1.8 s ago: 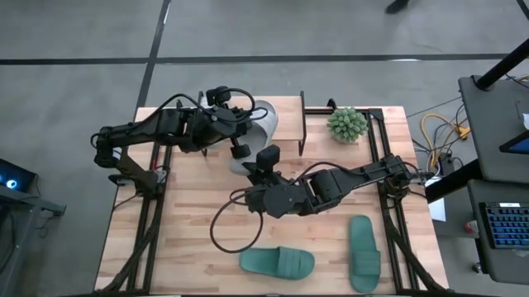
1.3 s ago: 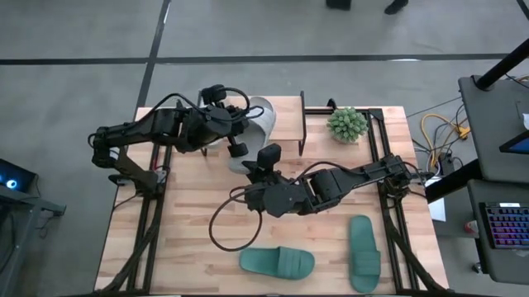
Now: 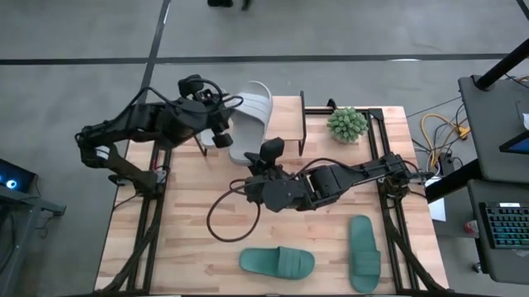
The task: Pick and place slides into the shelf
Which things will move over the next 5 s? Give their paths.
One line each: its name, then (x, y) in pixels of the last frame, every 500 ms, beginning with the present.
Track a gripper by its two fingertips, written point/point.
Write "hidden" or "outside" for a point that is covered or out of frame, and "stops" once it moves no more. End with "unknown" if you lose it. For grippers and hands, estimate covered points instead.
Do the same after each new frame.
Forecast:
white slide sandal: (250, 124) (258, 129) (261, 131) (262, 132) (261, 133) (255, 136) (250, 137) (249, 132) (248, 127) (246, 122) (249, 117)
robot's left gripper: (225, 91)/(231, 102) (241, 112)/(246, 123) (230, 118)/(234, 130) (213, 122)/(217, 134) (208, 122)/(211, 134) (211, 126)/(215, 137) (211, 126)/(214, 138) (212, 127)/(216, 138) (212, 127)/(216, 138) (215, 128)/(219, 140) (218, 130)/(222, 142)
robot's right gripper: (246, 159)/(247, 156) (248, 155)/(249, 152) (254, 154)/(254, 150) (252, 155)/(252, 152) (252, 160)/(251, 158) (248, 160)/(247, 158) (242, 160)/(242, 157) (244, 155)/(243, 152) (241, 146)/(241, 144) (243, 147)/(243, 145) (246, 141)/(245, 139)

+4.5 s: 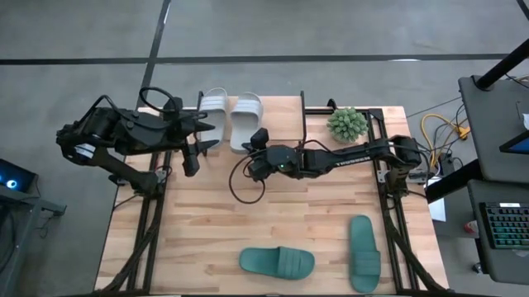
robot's left gripper: (215, 128)/(219, 140) (218, 130)/(222, 142) (222, 133)/(225, 145) (222, 135)/(225, 146) (222, 137)/(225, 148) (224, 139)/(226, 150) stops

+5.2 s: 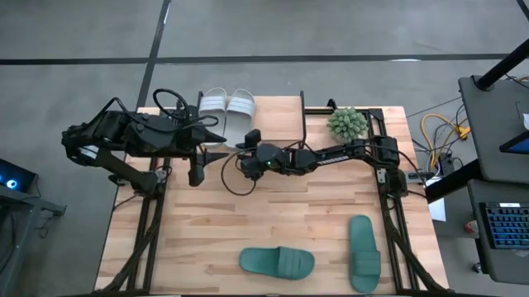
robot's left gripper: (226, 141)/(228, 153) (227, 142)/(229, 153) (225, 140)/(227, 152) (212, 136)/(213, 148) (213, 136)/(214, 148) (227, 150)/(229, 160) (226, 168)/(227, 179) (223, 196)/(221, 208) (221, 208)/(217, 220) (224, 209)/(221, 220) (241, 221)/(238, 232)
robot's right gripper: (238, 154)/(236, 146) (241, 150)/(241, 140) (243, 145)/(246, 135) (241, 147)/(247, 136) (244, 167)/(251, 155) (250, 162)/(257, 150) (252, 154)/(259, 141) (250, 162)/(255, 150) (249, 168)/(254, 159) (252, 166)/(258, 160) (274, 163)/(281, 159)

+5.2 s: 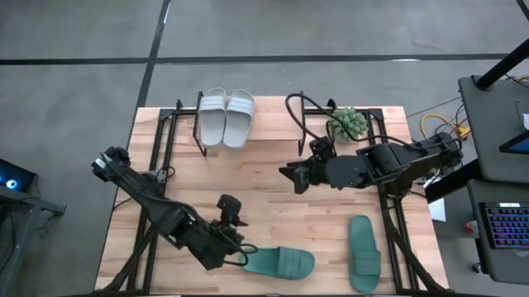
robot's left gripper: (247, 225)/(243, 235) (244, 212)/(243, 223) (245, 212)/(243, 222) (245, 212)/(243, 222) (245, 211)/(244, 222) (246, 204)/(245, 215) stops
robot's right gripper: (280, 170)/(286, 166) (284, 194)/(291, 190) (290, 211)/(297, 207) (292, 227)/(299, 224) (296, 236)/(302, 235) (298, 239)/(304, 238) (296, 253)/(302, 252) (295, 258)/(301, 256) (297, 261)/(304, 258) (297, 262)/(303, 259) (291, 261)/(297, 258)

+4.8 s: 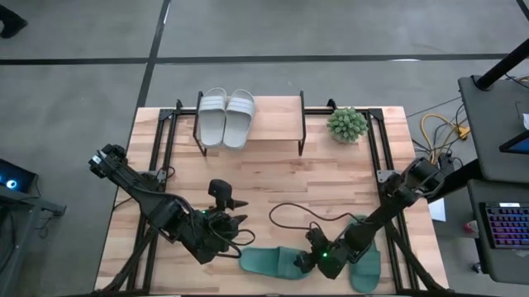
green slide sandal: (277, 262) (277, 262) (277, 262) (275, 261) (273, 260) (267, 251) (267, 224) (274, 195) (273, 178) (272, 159) (271, 140)
robot's left gripper: (247, 203)/(246, 214) (247, 203)/(246, 214) (247, 203)/(246, 214) (247, 204)/(246, 214) (247, 203)/(246, 214) (247, 203)/(246, 214) (244, 199)/(244, 210) (242, 195)/(242, 206) stops
robot's right gripper: (294, 263)/(301, 260) (293, 264)/(300, 261) (292, 263)/(298, 259) (287, 258)/(293, 255) (289, 255)/(290, 255) (283, 244)/(284, 244) (286, 221)/(286, 221) (287, 196)/(287, 196) (284, 182)/(284, 182) (286, 162)/(286, 162) (290, 138)/(290, 138)

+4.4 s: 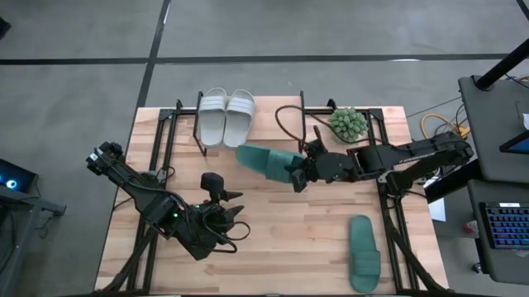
green slide sandal: (272, 163) (271, 144) (270, 124) (267, 109) (258, 111) (254, 110) stops
robot's left gripper: (242, 194)/(243, 205) (242, 194)/(243, 205) (242, 193)/(243, 203) (243, 181)/(245, 192) (243, 173)/(247, 183) (252, 175)/(257, 186) (259, 173)/(262, 183) (270, 167)/(271, 175) (268, 152)/(269, 159) (271, 150)/(273, 158) (273, 153)/(275, 160)
robot's right gripper: (286, 167)/(286, 167) (289, 141)/(289, 141) (291, 129)/(291, 128) (283, 121)/(283, 121) (271, 123)/(271, 123) (270, 123)/(270, 123) stops

